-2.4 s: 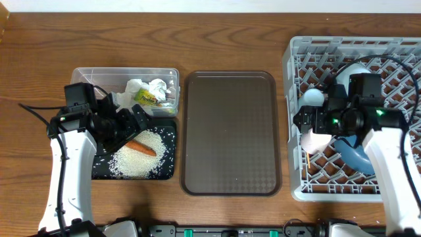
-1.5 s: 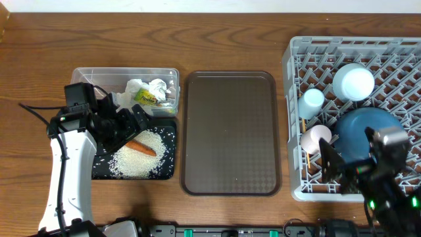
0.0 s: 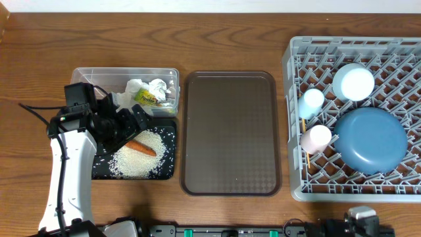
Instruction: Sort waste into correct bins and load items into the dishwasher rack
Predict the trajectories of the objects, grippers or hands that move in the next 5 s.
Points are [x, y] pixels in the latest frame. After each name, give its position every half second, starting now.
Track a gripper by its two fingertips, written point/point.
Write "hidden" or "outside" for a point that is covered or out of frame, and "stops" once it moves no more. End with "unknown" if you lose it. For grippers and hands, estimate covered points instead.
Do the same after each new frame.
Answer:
robot's right gripper: [306, 225]/[344, 218] [316, 204]/[362, 189] [316, 158]/[367, 142] [304, 146]/[344, 129] [286, 152]/[318, 131] [282, 154]/[312, 133] [309, 136]/[347, 131] [321, 132]/[360, 135] [313, 135]/[351, 134] stops

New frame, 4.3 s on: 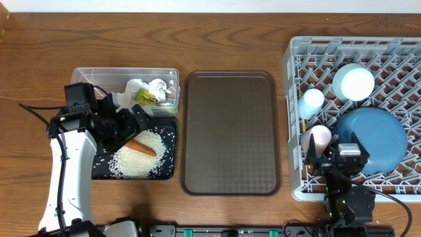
robot's left gripper: [132, 134]/[155, 117] [132, 134]/[155, 117] [132, 134]/[155, 117] [132, 134]/[155, 117] [132, 134]/[155, 117] [126, 128]/[151, 114] [129, 132]/[160, 130] [148, 151]/[180, 168] [148, 179]/[179, 201] [147, 200]/[178, 222] [154, 192]/[183, 211]

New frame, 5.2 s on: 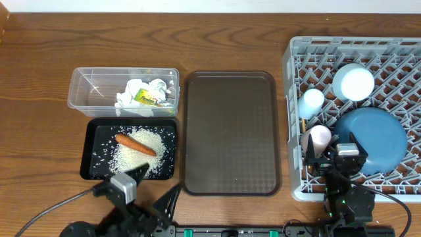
robot's left gripper: [155, 169]/[184, 193] [159, 138]/[191, 165] [156, 133]/[188, 153] [150, 134]/[183, 147] [133, 134]/[167, 141] [128, 135]/[162, 139] stops

